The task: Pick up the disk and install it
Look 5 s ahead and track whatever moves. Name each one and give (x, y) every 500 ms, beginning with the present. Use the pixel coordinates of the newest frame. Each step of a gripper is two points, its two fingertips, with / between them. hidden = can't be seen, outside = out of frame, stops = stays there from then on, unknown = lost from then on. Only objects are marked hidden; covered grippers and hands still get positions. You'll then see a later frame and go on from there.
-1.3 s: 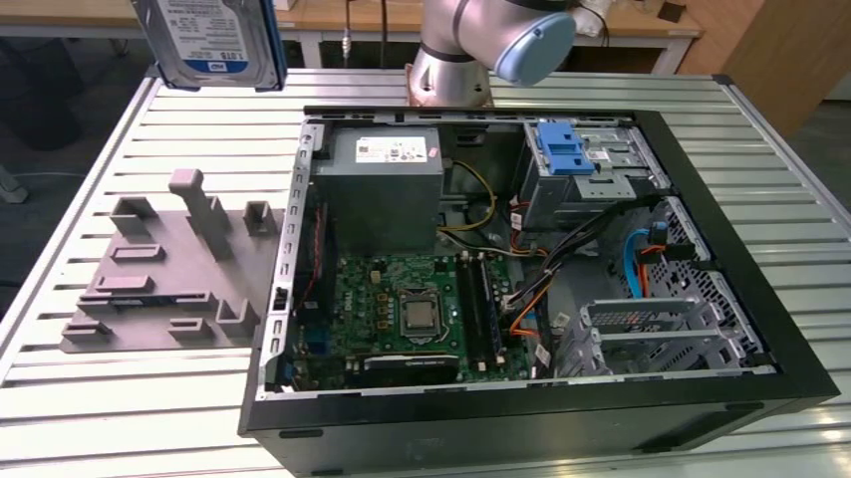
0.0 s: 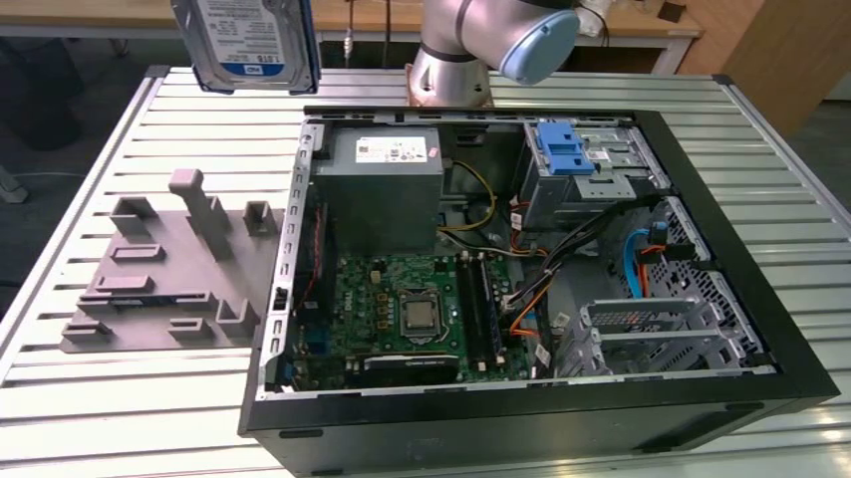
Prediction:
hard disk in blue caddy: (245, 21) (257, 22) (269, 23) (282, 24) (286, 26) (290, 28) (292, 28) (295, 28) (298, 29) (305, 29) (311, 29)

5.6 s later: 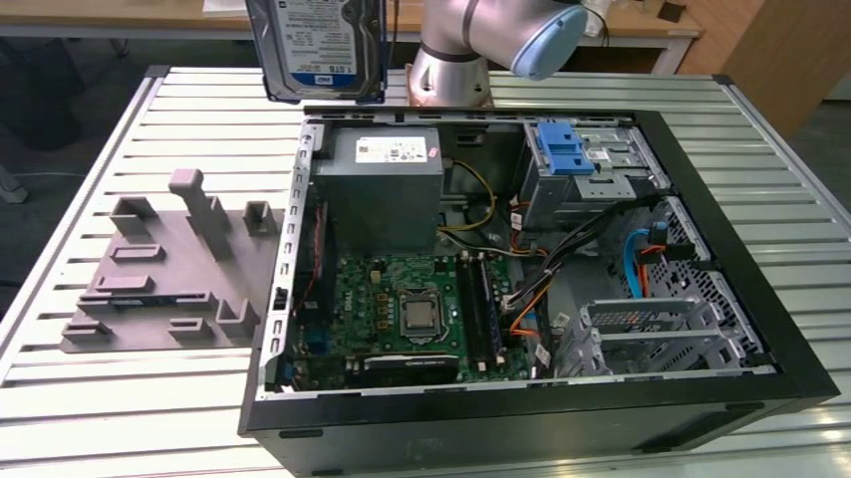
hard disk in blue caddy: (318, 29) (325, 29) (333, 29) (342, 29) (353, 29) (364, 29) (375, 29) (387, 29) (404, 29) (424, 29) (439, 29)

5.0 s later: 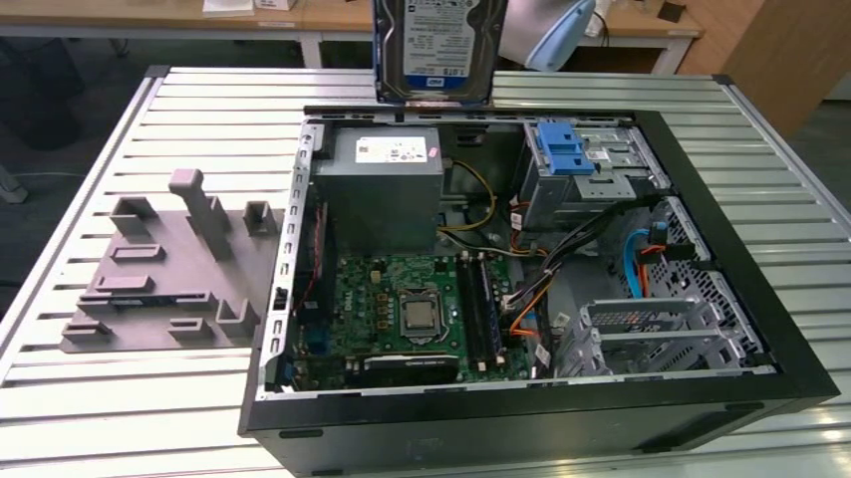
hard disk in blue caddy: (439, 29) (445, 36) (448, 42) (453, 47) (460, 51) (466, 55) (472, 58) (477, 61) stops
gripper: outside outside outside outside/(416, 3) outside/(429, 7) outside/(438, 12) outside/(441, 17) stops

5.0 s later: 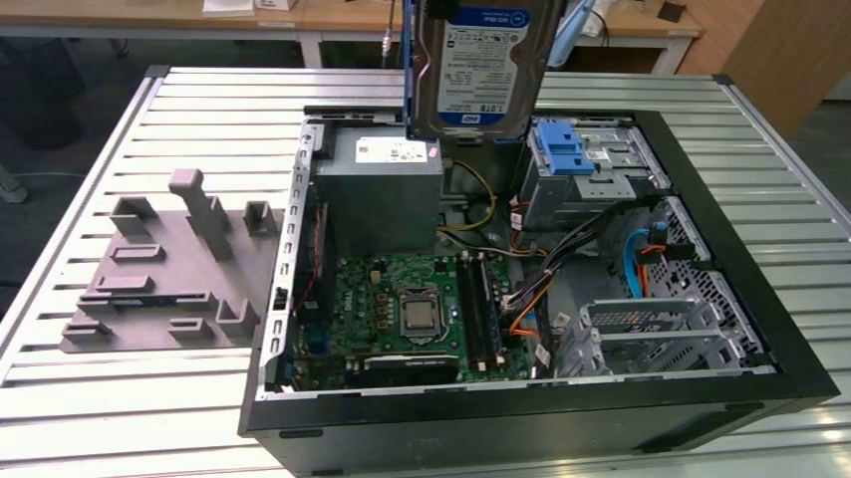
hard disk in blue caddy: (479, 61) (483, 69) (487, 76) (492, 83) (498, 96) (506, 111) (514, 127) (522, 142) (532, 157) (547, 171) (560, 183)
gripper: outside/(443, 17) (441, 1)/(444, 18) (443, 10)/(446, 29) (447, 23)/(450, 43) (463, 29)/(467, 49) (465, 41)/(469, 61) (468, 61)/(472, 84) (472, 86)/(476, 110) (487, 96)/(493, 122) (502, 109)/(509, 135) (509, 129)/(516, 157)

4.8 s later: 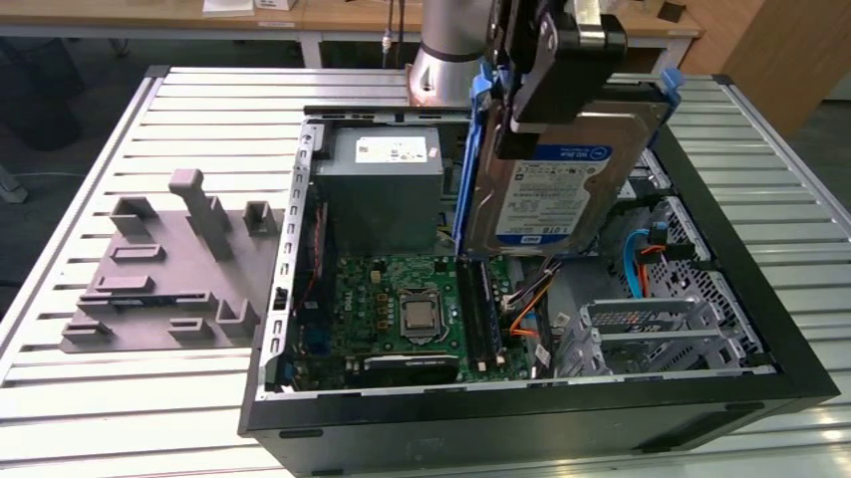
hard disk in blue caddy: (556, 179) (567, 187) (585, 195) (593, 204) (603, 213) (614, 222) (630, 227) (646, 232) (657, 236) (662, 240) (666, 244)
gripper: (506, 122)/(513, 150) (515, 136)/(523, 165) (533, 141)/(541, 171) (543, 149)/(552, 179) (552, 162)/(563, 193) (565, 170)/(576, 202) (590, 174)/(602, 206) (607, 180)/(621, 212) (610, 186)/(624, 218) (619, 190)/(633, 222) (622, 191)/(637, 224)

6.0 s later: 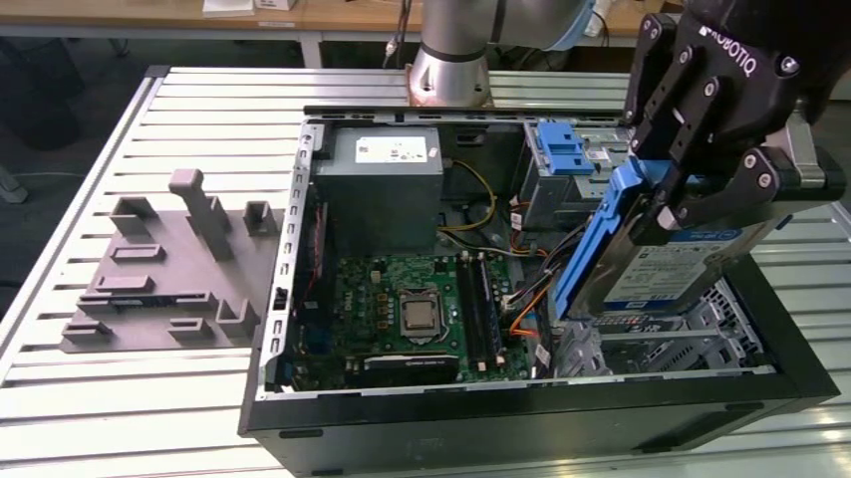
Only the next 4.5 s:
hard disk in blue caddy: (675, 251) (679, 251) (683, 251) (687, 251) (691, 251) (697, 251) (709, 251) (710, 252) (713, 253) (717, 255)
gripper: (631, 202)/(646, 235) (632, 202)/(647, 235) (632, 202)/(648, 235) (636, 202)/(651, 235) (646, 202)/(662, 235) (649, 202)/(666, 235) (663, 202)/(680, 235) (667, 204)/(684, 236) (669, 204)/(686, 237) (673, 207)/(691, 239)

